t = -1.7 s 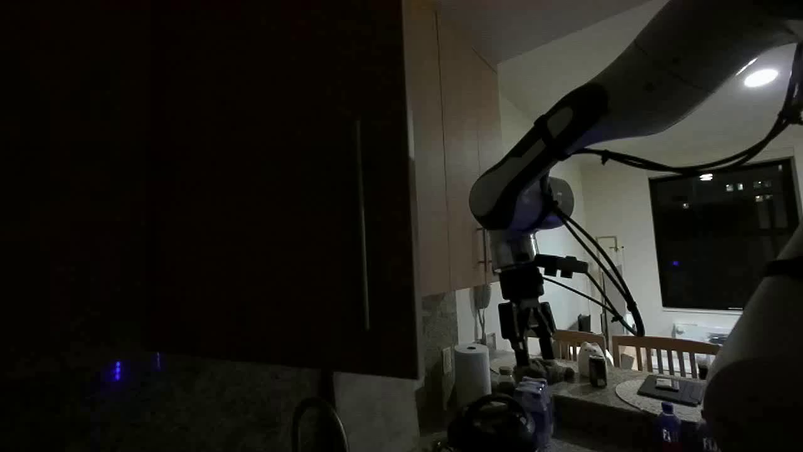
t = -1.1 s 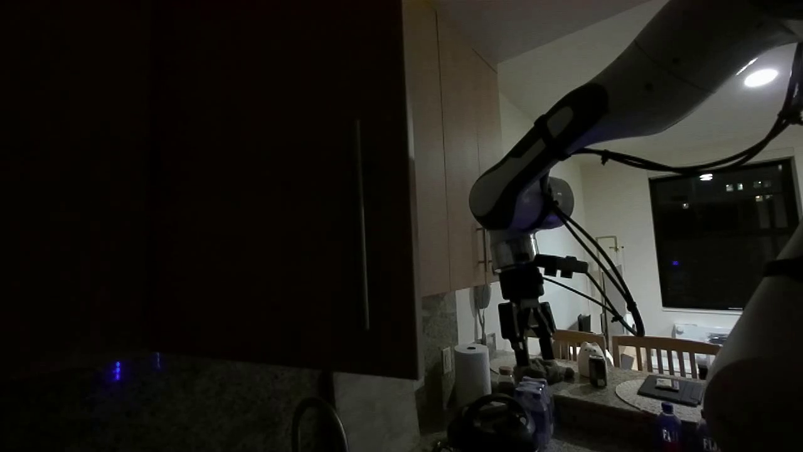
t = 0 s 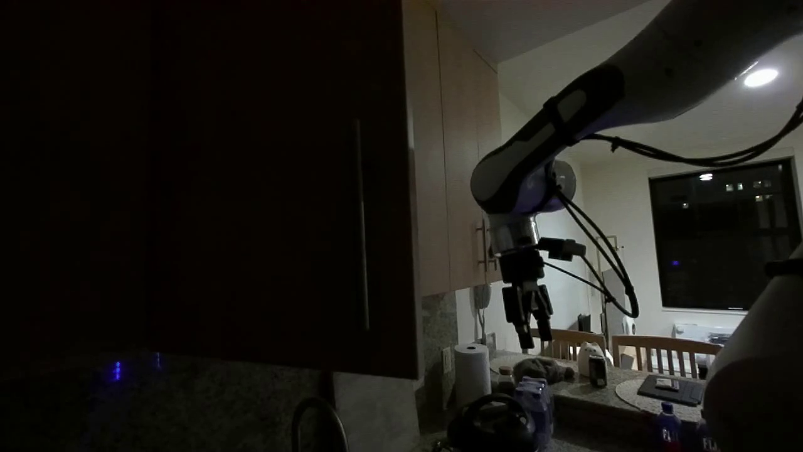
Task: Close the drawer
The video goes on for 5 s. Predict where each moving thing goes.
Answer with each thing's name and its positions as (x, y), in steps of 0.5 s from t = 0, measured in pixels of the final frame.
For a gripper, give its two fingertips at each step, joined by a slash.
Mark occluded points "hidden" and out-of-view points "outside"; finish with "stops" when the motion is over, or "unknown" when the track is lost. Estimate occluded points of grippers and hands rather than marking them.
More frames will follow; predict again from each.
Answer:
gripper: (548, 341)/(529, 349) (548, 305)/(539, 314) (530, 269)/(526, 278) (515, 226)/(508, 235) (499, 202)/(486, 213) (527, 202)/(523, 215) (529, 201)/(540, 217) (517, 197)/(523, 205) (507, 174)/(508, 176) (506, 126)/(506, 128) (519, 66)/(519, 67)

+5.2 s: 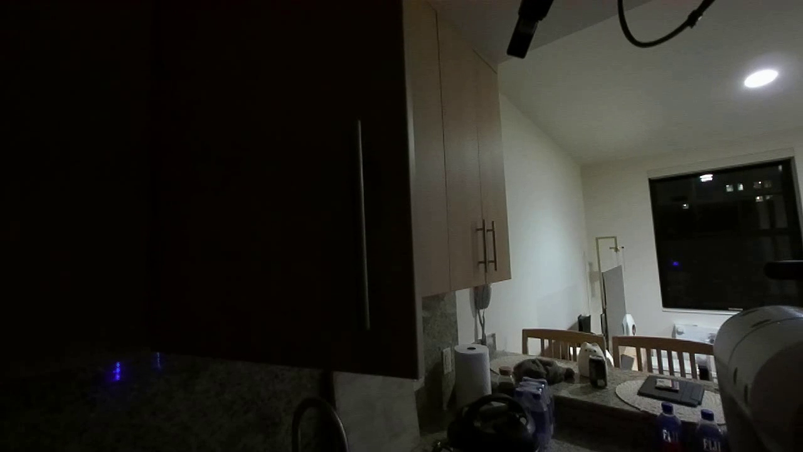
gripper: (516, 52)/(515, 54) (507, 37)/(507, 39) (491, 104)/(492, 106) (482, 161)/(484, 163) (486, 165)/(489, 167) (474, 155)/(479, 157) (438, 149)/(442, 151) (406, 156)/(409, 158) (352, 131)/(352, 132) (340, 126)/(339, 128) (358, 126)/(356, 128)

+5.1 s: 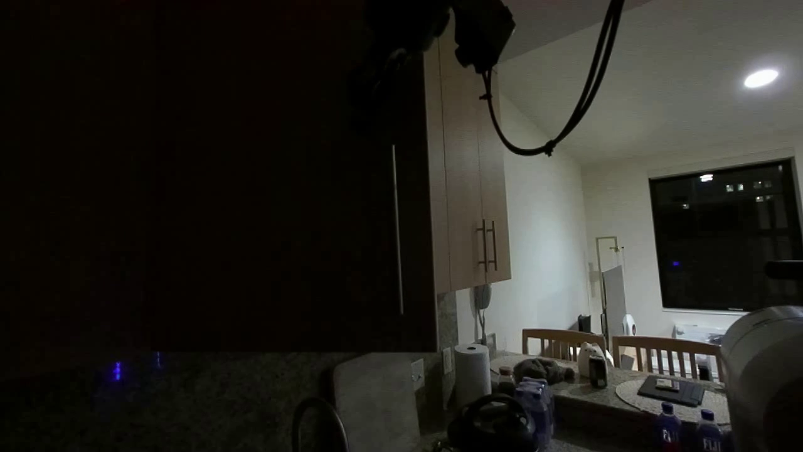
wooden cabinet door with metal handle: (290, 177) (288, 174) (285, 172) (283, 172) (280, 171) (277, 171) (276, 169) (274, 169) (269, 169) (264, 169) (258, 168)
gripper: (361, 127)/(359, 129) (395, 134)/(393, 136) (417, 149)/(415, 151) (402, 160)/(399, 161) (390, 160)/(388, 161) (382, 159)/(380, 160) (378, 162)/(376, 163) (375, 164)/(373, 165) (373, 167)/(371, 168) (368, 168)/(366, 169) (359, 171)/(358, 171)

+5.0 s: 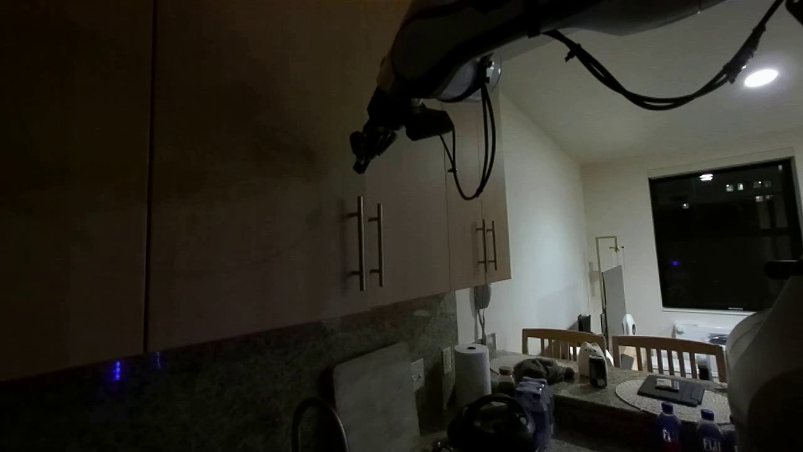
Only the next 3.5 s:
gripper: (359, 171)/(358, 171) (353, 172)/(351, 173) (348, 178)/(346, 179) (366, 186)/(364, 187) (409, 245)/(407, 246) (442, 303)/(441, 304) (455, 325)/(453, 326) (466, 319)/(464, 320)

